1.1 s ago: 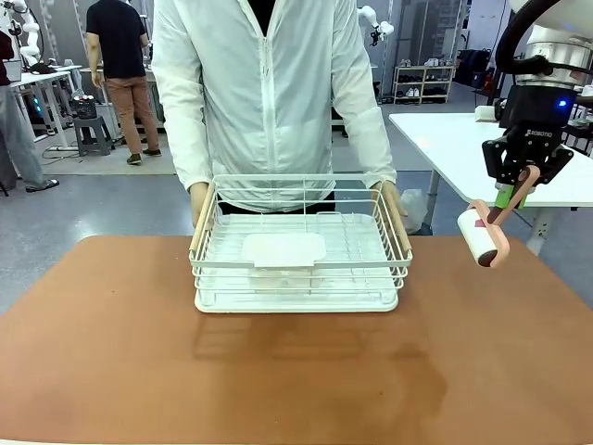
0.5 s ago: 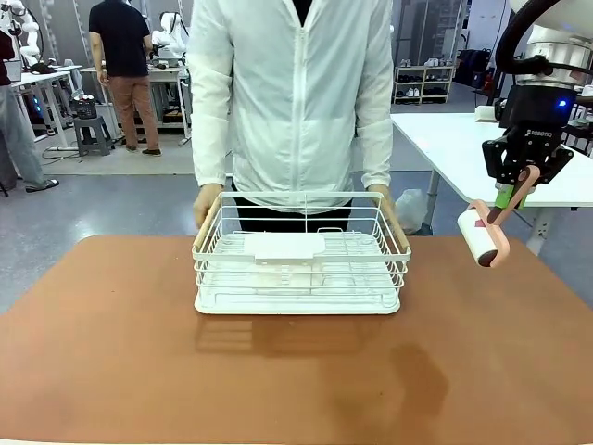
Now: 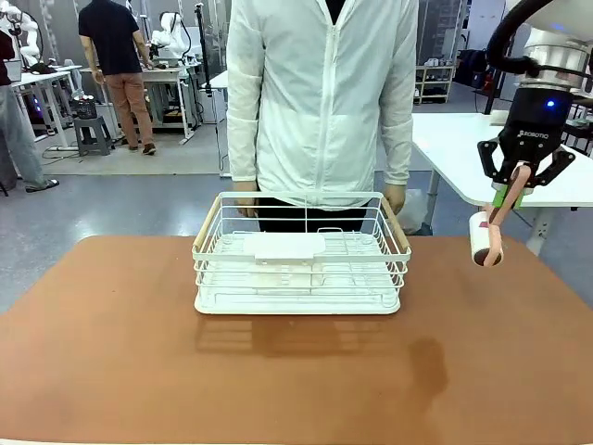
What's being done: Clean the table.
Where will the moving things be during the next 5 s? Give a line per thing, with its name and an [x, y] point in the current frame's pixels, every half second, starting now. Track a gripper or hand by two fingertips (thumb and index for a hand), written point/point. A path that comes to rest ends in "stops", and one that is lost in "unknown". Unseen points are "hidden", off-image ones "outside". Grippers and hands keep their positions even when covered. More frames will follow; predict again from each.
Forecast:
pink lint roller: [492, 225] [489, 200] [483, 222] [469, 236] [464, 251] [465, 261] [468, 272] [471, 282] [472, 289] stops
human hand on the left: [254, 210]/[251, 218] [268, 209]/[263, 220] [259, 208]/[255, 218] [265, 209]/[260, 220] [230, 209]/[222, 221] [244, 212]/[241, 224] [246, 213]/[243, 225] stops
human hand on the right: [385, 207]/[390, 216] [368, 209]/[370, 220] [384, 208]/[387, 218] [342, 211]/[346, 222] [337, 209]/[341, 219] [335, 209]/[338, 219] [335, 209]/[338, 220] [335, 210]/[340, 221] [340, 211]/[345, 221] stops
robot's right gripper: [513, 208]/[500, 206] [497, 186]/[488, 181] [485, 209]/[479, 204] [471, 225]/[468, 218] [468, 239]/[465, 232] [469, 250]/[466, 243] [488, 262]/[470, 234] [506, 266]/[484, 241] [513, 269]/[485, 242] stops

